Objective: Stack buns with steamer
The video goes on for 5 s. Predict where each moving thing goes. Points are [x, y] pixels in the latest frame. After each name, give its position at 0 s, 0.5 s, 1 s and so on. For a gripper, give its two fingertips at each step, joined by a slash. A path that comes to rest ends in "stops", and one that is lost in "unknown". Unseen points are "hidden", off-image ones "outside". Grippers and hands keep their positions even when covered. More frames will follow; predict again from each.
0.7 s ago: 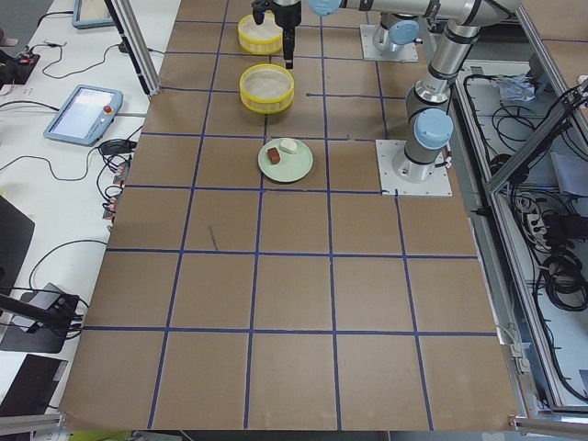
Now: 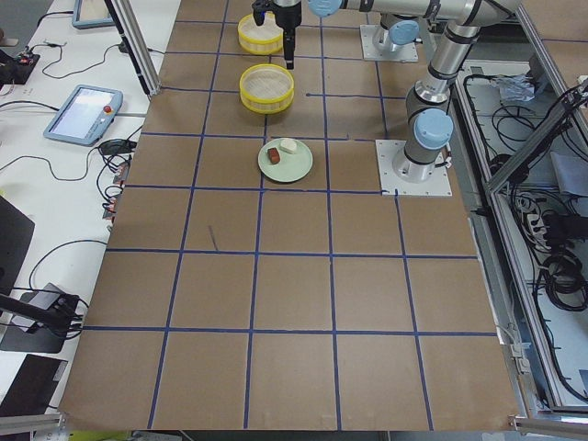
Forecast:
right gripper: [290, 69]/[289, 64] [285, 102]/[283, 97] [282, 127]/[280, 121] [283, 135]/[281, 129] [284, 144]/[282, 137] [282, 145]/[280, 139] [274, 124]/[273, 118] [266, 102]/[264, 96] [261, 100]/[259, 94] [256, 98]/[254, 92] [261, 122]/[261, 115]

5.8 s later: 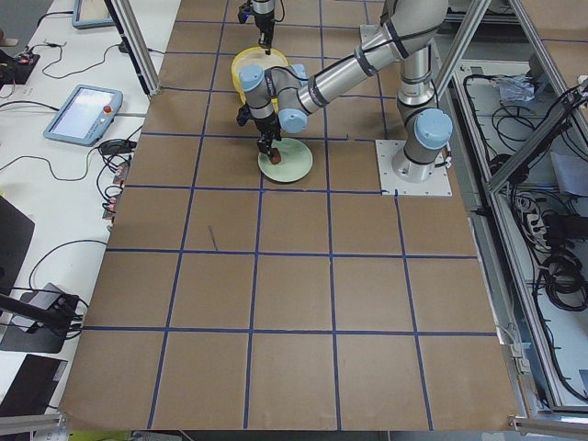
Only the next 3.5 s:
brown bun: [275, 156] [271, 139] [267, 122] [261, 105] [256, 88] [252, 77] stops
right gripper: [271, 158]/[272, 152] [268, 141]/[269, 135] [265, 124]/[265, 118] [260, 107]/[261, 101] [254, 90]/[255, 85] [253, 80]/[254, 74] [263, 82]/[262, 76] [271, 85]/[268, 77]

